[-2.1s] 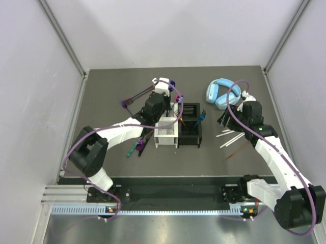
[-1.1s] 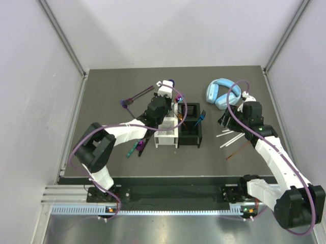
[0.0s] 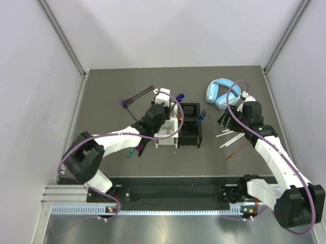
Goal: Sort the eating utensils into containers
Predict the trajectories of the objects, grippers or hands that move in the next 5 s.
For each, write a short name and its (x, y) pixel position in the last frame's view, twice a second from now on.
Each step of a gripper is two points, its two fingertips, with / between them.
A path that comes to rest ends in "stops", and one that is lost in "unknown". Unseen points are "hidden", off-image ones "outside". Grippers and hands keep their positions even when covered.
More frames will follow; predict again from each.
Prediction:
iridescent violet fork: (131, 113) (131, 113) (131, 113) (131, 113) (131, 113) (131, 113) (131, 114) (130, 117) (129, 126) (137, 119) (146, 104)
left gripper: (163, 113)/(172, 113) (151, 115)/(160, 112) (138, 117)/(149, 112) (128, 119)/(139, 111) (127, 116)/(138, 109) (126, 114)/(137, 107) (125, 112)/(134, 106) (125, 114)/(131, 110) (124, 123)/(128, 120) (134, 115)/(137, 114) (144, 107)/(148, 106)

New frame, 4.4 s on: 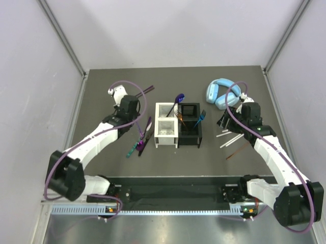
iridescent violet fork: (137, 121) (143, 104) (169, 104) (185, 108) (194, 116) (196, 119) stops
left gripper: (132, 116)/(136, 115) (141, 107)/(145, 106) (166, 108)/(170, 107) (182, 113)/(185, 113) (190, 122)/(194, 121) (192, 126)/(196, 126) (189, 130)/(196, 130) (169, 124)/(178, 123) (143, 121)/(153, 117) (135, 119)/(145, 113) (140, 108)/(148, 107)

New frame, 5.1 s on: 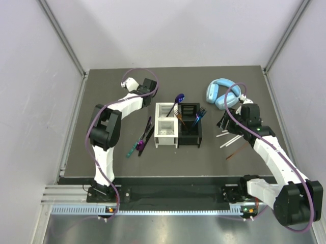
black metal fork: hidden hidden hidden hidden (138, 95) (138, 95) (138, 95) (137, 97) (135, 102) (133, 104) (131, 107)
left gripper: (141, 104)/(149, 106) (138, 102)/(145, 106) (135, 101)/(142, 105) (133, 102)/(141, 106) (131, 102)/(139, 105) (129, 101)/(137, 103) (127, 100)/(135, 100) (126, 99)/(133, 98) (126, 100)/(131, 98) (125, 102)/(129, 101) (123, 105)/(127, 103)

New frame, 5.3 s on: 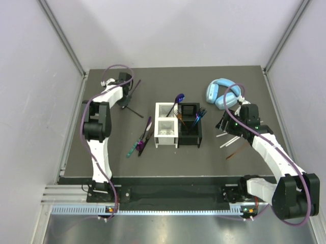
black metal fork: (129, 109) (127, 118) (125, 124) (125, 125) (124, 125) (124, 126) (125, 125) (126, 124) (129, 122) (150, 110) (175, 104)
small magenta fork: (131, 93) hidden hidden (120, 95) stops
left gripper: (122, 107)/(126, 105) (120, 115)/(124, 112) (120, 121)/(124, 118) (121, 124)/(125, 122) (120, 124)/(125, 122) (120, 125)/(124, 122) (121, 123)/(125, 121) (122, 122)/(126, 120) (126, 119)/(130, 118) (146, 109)/(150, 108) (173, 104)/(177, 104)

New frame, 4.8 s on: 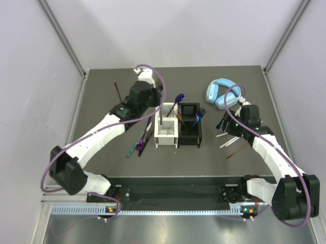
black metal fork: (161, 104) (183, 102) (191, 105) (192, 113) (195, 117) (197, 119) stops
left gripper: (158, 103)/(161, 103) (181, 103)/(185, 103) (188, 106)/(192, 106) (190, 115)/(193, 115) (191, 120)/(195, 121) (190, 124)/(198, 125) (171, 125)/(179, 125) (152, 126)/(161, 124) (132, 128)/(143, 124) (122, 129)/(133, 126) (114, 130)/(125, 126)
right gripper: (216, 127)/(222, 132) (216, 127)/(223, 132) (216, 127)/(223, 132) (216, 127)/(223, 132) (217, 127)/(223, 132) (217, 127)/(223, 132) (216, 123)/(221, 129) (215, 119)/(220, 127) (214, 114)/(219, 125) (220, 113)/(223, 125) (225, 113)/(226, 125)

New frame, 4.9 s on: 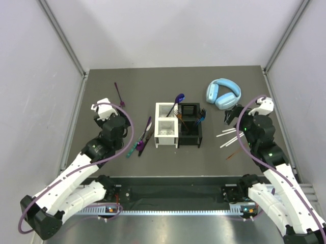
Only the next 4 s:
small magenta fork: (120, 95) (120, 95) hidden (120, 95) (120, 95) (119, 95) (119, 96) (124, 103) (141, 119)
left gripper: (115, 132)/(126, 128) (111, 123)/(121, 119) (116, 107)/(127, 104) (117, 97)/(128, 94) (117, 99)/(128, 96) (118, 98)/(127, 96) (118, 99)/(123, 97) (123, 108)/(127, 106) (139, 123)/(143, 123)
right gripper: (226, 112)/(227, 125) (224, 114)/(224, 125) (223, 116)/(224, 126) (223, 116)/(224, 127) stops

